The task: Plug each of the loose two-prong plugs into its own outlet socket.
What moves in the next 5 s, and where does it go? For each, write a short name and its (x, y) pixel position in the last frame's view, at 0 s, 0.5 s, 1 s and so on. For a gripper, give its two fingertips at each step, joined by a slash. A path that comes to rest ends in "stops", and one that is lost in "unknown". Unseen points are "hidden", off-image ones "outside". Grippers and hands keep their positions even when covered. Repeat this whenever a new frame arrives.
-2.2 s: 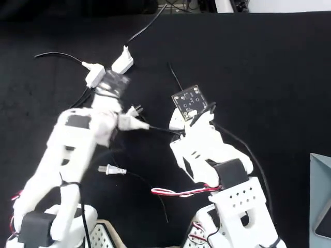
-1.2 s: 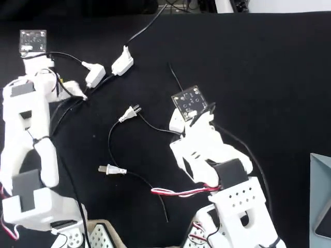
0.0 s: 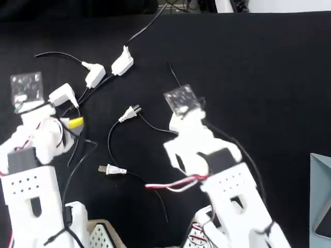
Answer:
white two-prong plug with black cord: (129, 114) hidden hidden hidden (127, 125) (134, 132) (146, 146) (151, 148) (147, 144) (145, 143) hidden
white two-prong plug with black cord: (113, 170) (113, 170) (113, 170) (113, 171) (112, 173) (108, 178) (106, 180) stops
left gripper: (83, 119)/(60, 118) (82, 127)/(60, 125) (82, 135)/(60, 132) (81, 140)/(60, 136) stops
right gripper: (169, 139)/(179, 132) (152, 132)/(163, 123) (135, 124)/(146, 114) (125, 122)/(136, 112) (127, 130)/(135, 119) (133, 137)/(140, 126) (146, 151)/(153, 140) (146, 154)/(155, 142) (143, 150)/(152, 138) (143, 150)/(151, 138) (145, 152)/(153, 141)

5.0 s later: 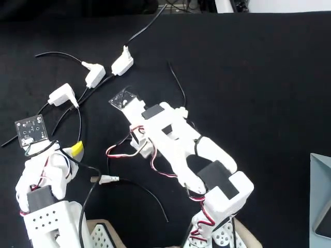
white two-prong plug with black cord: hidden hidden hidden (149, 126) (153, 125) (144, 143) (137, 153) (161, 138) (213, 112) (245, 105) (243, 104)
left gripper: (82, 141)/(60, 137) (82, 141)/(60, 137) (81, 140)/(59, 136) (82, 134)/(54, 132) (97, 124)/(50, 125) (120, 134)/(81, 131) (137, 143)/(102, 135) (135, 142)/(98, 132) (133, 134)/(99, 125) (157, 136)/(132, 118) (185, 122)/(161, 113)
right gripper: (145, 152)/(153, 141) (150, 157)/(156, 147) (152, 153)/(156, 146) (144, 128)/(152, 123) (145, 125)/(155, 120) (138, 146)/(146, 137) (133, 158)/(141, 146) (157, 140)/(166, 132) (207, 110)/(217, 108) (239, 102)/(250, 101) (237, 101)/(248, 100)

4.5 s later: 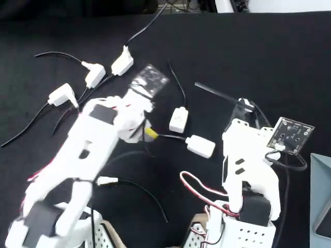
white two-prong plug with black cord: (245, 105) (243, 104) (242, 104) (242, 104) (241, 105) (234, 104) (231, 105) (231, 106) (231, 106) (231, 106) (226, 107)
white outlet socket with black cord: (178, 120) (178, 120) (176, 119) (166, 121) (130, 133) (112, 142) (106, 145) (101, 146) (106, 154) (113, 163) (115, 166)
left gripper: (157, 136)/(132, 118) (185, 122)/(161, 113) (186, 119)/(168, 114) (175, 119)/(159, 115) (146, 110)/(119, 108) (130, 138)/(103, 131) (120, 146)/(97, 140) (111, 147)/(93, 142) (116, 153)/(99, 147) (124, 161)/(108, 153) (127, 164)/(111, 155)
right gripper: (239, 102)/(250, 101) (237, 101)/(248, 100) (236, 101)/(247, 100) (236, 101)/(247, 100) (236, 102)/(246, 101) (228, 102)/(239, 100) (226, 102)/(236, 101) (226, 103)/(236, 101) (226, 103)/(236, 101) (226, 103)/(236, 101) (221, 104)/(231, 102)

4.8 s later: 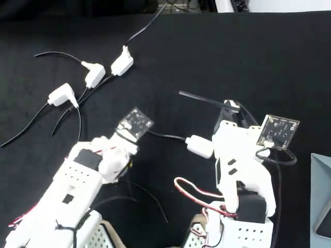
white two-prong plug with black cord: (231, 106) (220, 109) (209, 111) (199, 114) (199, 115) (198, 116) (198, 117) (190, 120) (154, 131) (119, 141) (114, 144)
white outlet socket with black cord: (117, 168) (113, 161) (109, 154) (104, 147) (105, 148) (113, 149) (121, 147) stops
left gripper: (129, 166)/(114, 157) (123, 160)/(108, 152) (118, 154)/(102, 148) (112, 147)/(96, 143) (115, 152)/(98, 146) (123, 153)/(108, 144) (129, 151)/(111, 141) (110, 144)/(90, 138) (72, 146)/(51, 147) (73, 154)/(54, 156) (71, 154)/(52, 157)
right gripper: (226, 103)/(236, 101) (214, 105)/(225, 104) (203, 108)/(214, 106) (192, 111)/(203, 109) (192, 112)/(203, 110) (192, 114)/(202, 112) (192, 114)/(202, 112) (184, 117)/(194, 114) (147, 132)/(157, 126) (114, 146)/(122, 138) (110, 148)/(117, 140)

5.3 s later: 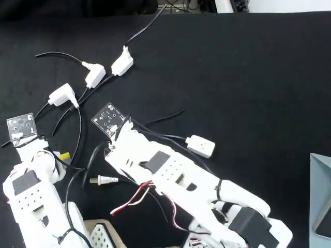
white outlet socket with black cord: (121, 147) (121, 147) (121, 147) hidden (123, 147) (123, 147) (123, 147) hidden hidden (113, 121) (100, 104)
left gripper: (70, 154)/(51, 157) (70, 155)/(51, 158) (71, 156)/(52, 158) (71, 156)/(52, 158) (55, 137)/(32, 136) (91, 143)/(65, 136) (138, 159)/(111, 146) (142, 168)/(119, 153) (139, 168)/(119, 155) (122, 134)/(105, 125) (106, 106)/(90, 101)
right gripper: (108, 149)/(115, 141) (110, 150)/(116, 141) (111, 150)/(117, 142) (111, 153)/(119, 142) (113, 150)/(121, 140) (151, 137)/(158, 131) (189, 126)/(195, 123) stops

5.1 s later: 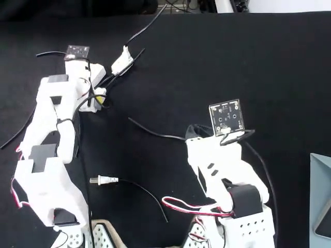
white two-prong plug with black cord: (104, 180) (104, 180) (104, 180) (104, 181) (106, 175) (118, 163) (126, 159) (127, 159) (127, 159) (127, 159) hidden
left gripper: (103, 102)/(87, 97) (110, 104)/(90, 98) (112, 145)/(96, 134) (110, 185)/(103, 173) (110, 176)/(106, 170) (124, 157)/(117, 153) (141, 142)/(124, 136) (111, 131)/(89, 131) (83, 130)/(63, 137) (80, 132)/(61, 141) (80, 132)/(61, 141)
right gripper: (189, 127)/(195, 125) (188, 127)/(195, 125) (187, 130)/(194, 127) (186, 132)/(193, 129) (186, 132)/(193, 129) (186, 132)/(193, 129) (186, 132)/(194, 129) (168, 139)/(179, 135) (139, 151)/(153, 148) (122, 158)/(136, 158) (122, 158)/(134, 159)

